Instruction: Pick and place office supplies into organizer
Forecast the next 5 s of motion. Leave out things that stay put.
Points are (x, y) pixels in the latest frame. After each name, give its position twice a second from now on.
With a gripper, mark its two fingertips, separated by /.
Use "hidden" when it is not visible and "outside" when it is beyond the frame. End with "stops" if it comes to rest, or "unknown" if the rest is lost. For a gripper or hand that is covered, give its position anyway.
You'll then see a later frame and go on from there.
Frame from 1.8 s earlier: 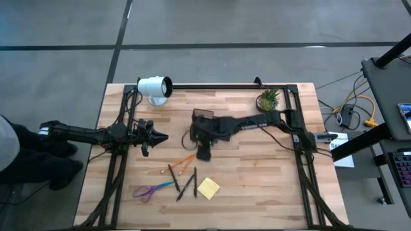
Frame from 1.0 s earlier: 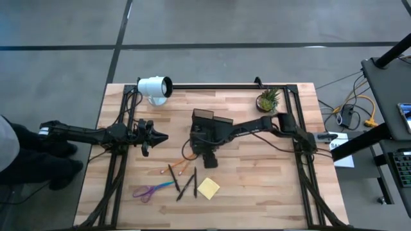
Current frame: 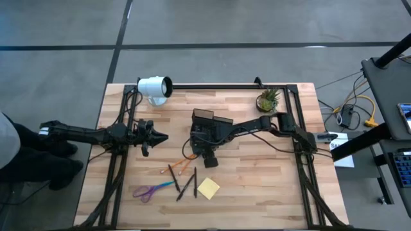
robot's right gripper: (203, 154)/(202, 151) (203, 153)/(203, 152) (200, 150)/(200, 150) (203, 154)/(202, 149) (202, 156)/(202, 149) (205, 155)/(205, 152) (202, 152)/(202, 150) (199, 134)/(199, 132) (202, 130)/(203, 129) (201, 131)/(203, 125) (200, 147)/(200, 140)

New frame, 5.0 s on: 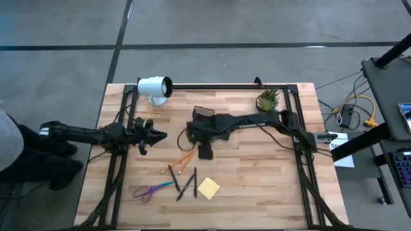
orange pencil: (189, 161) (189, 161) (189, 161) (189, 161) (187, 157) hidden hidden hidden (195, 106) hidden hidden
orange pencil: (178, 163) (178, 163) (178, 163) (177, 162) (173, 151) (171, 146) stops
robot's right gripper: (200, 147)/(200, 140) (193, 158)/(190, 152) (196, 155)/(193, 149) (198, 153)/(196, 148) (200, 152)/(200, 151) (199, 150)/(199, 150) (194, 140)/(194, 140) (198, 114)/(198, 114) (204, 115)/(204, 115) (205, 118)/(206, 115) (194, 123)/(194, 118)

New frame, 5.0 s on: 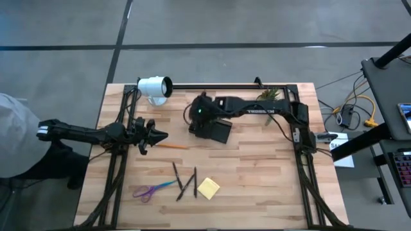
robot's left gripper: (168, 135)/(168, 136) (167, 153)/(166, 154) (166, 152)/(166, 152) (159, 145)/(159, 146) (156, 143)/(156, 144) (157, 143)/(157, 144) (157, 143)/(157, 144) (157, 143)/(157, 144) (161, 147)/(161, 148) (163, 149)/(163, 150) (165, 150)/(165, 151)
robot's right gripper: (194, 123)/(194, 118) (183, 149)/(183, 144) (181, 151)/(182, 145) (183, 151)/(184, 146) (184, 149)/(185, 145) (185, 151)/(185, 150) (184, 150)/(184, 149) (182, 144)/(182, 144) (187, 145)/(187, 145) (188, 149)/(188, 147) (188, 150)/(188, 146)

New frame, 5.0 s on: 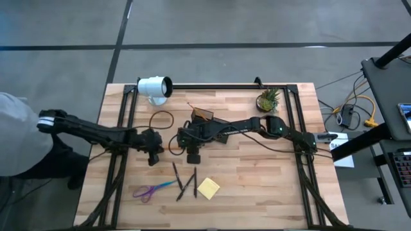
robot's left gripper: (165, 150)/(165, 151) (167, 150)/(167, 151) (167, 150)/(167, 151) (170, 149)/(170, 150) (165, 146)/(165, 147) (165, 141)/(165, 142) (166, 142)/(166, 147) (165, 142)/(166, 149) (164, 144)/(165, 149) (165, 147)/(165, 147) (170, 140)/(170, 140)
robot's right gripper: (188, 150)/(188, 146) (189, 150)/(189, 147) (186, 149)/(186, 148) (187, 148)/(187, 148) (189, 147)/(190, 147) (190, 147)/(190, 147) (190, 147)/(190, 147) (190, 146)/(190, 146) (190, 146)/(190, 146) (189, 146)/(189, 146) (193, 134)/(194, 132)

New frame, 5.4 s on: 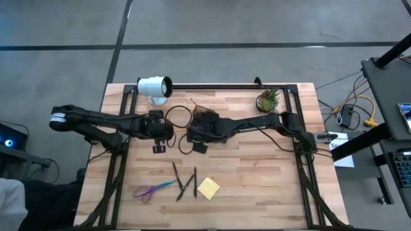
orange pencil: hidden (190, 116) (199, 113) stops
robot's left gripper: (168, 131)/(168, 131) (178, 111)/(178, 111) (186, 97)/(186, 97) (195, 104)/(194, 104) (196, 102)/(194, 107) (182, 138)/(181, 144) (166, 146)/(166, 152) stops
robot's right gripper: (200, 131)/(201, 128) (228, 133)/(230, 131) (234, 142)/(237, 139) (234, 142)/(236, 139) (232, 143)/(234, 141) (209, 175)/(210, 173) (195, 170)/(197, 167) (190, 172)/(196, 168) (191, 169)/(195, 165) (196, 172)/(202, 169) (197, 168)/(200, 166)

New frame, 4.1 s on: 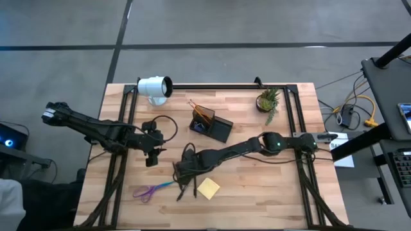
black pen: (195, 182) (195, 182) (196, 183) (197, 182) (201, 179) (206, 176) (207, 170) (202, 159) hidden hidden hidden
yellow sticky note pad: (208, 188) (208, 188) (209, 188) (210, 188) (217, 186) (223, 184) (229, 182) stops
robot's left gripper: (166, 143)/(167, 149) (166, 143)/(167, 149) (167, 143)/(167, 149) (167, 143)/(167, 149) (167, 143)/(167, 149) (167, 143)/(167, 149) (167, 143)/(167, 149) (167, 141)/(168, 147) (176, 133)/(177, 139) (174, 123)/(176, 131) (176, 124)/(175, 131)
robot's right gripper: (189, 170)/(194, 167) (197, 172)/(202, 169) (195, 168)/(199, 167) (193, 172)/(197, 170) (192, 173)/(195, 170) (198, 170)/(200, 168) (200, 163)/(201, 162) (192, 139)/(192, 138) (195, 113)/(196, 113) (182, 111)/(182, 111) (167, 112)/(167, 112)

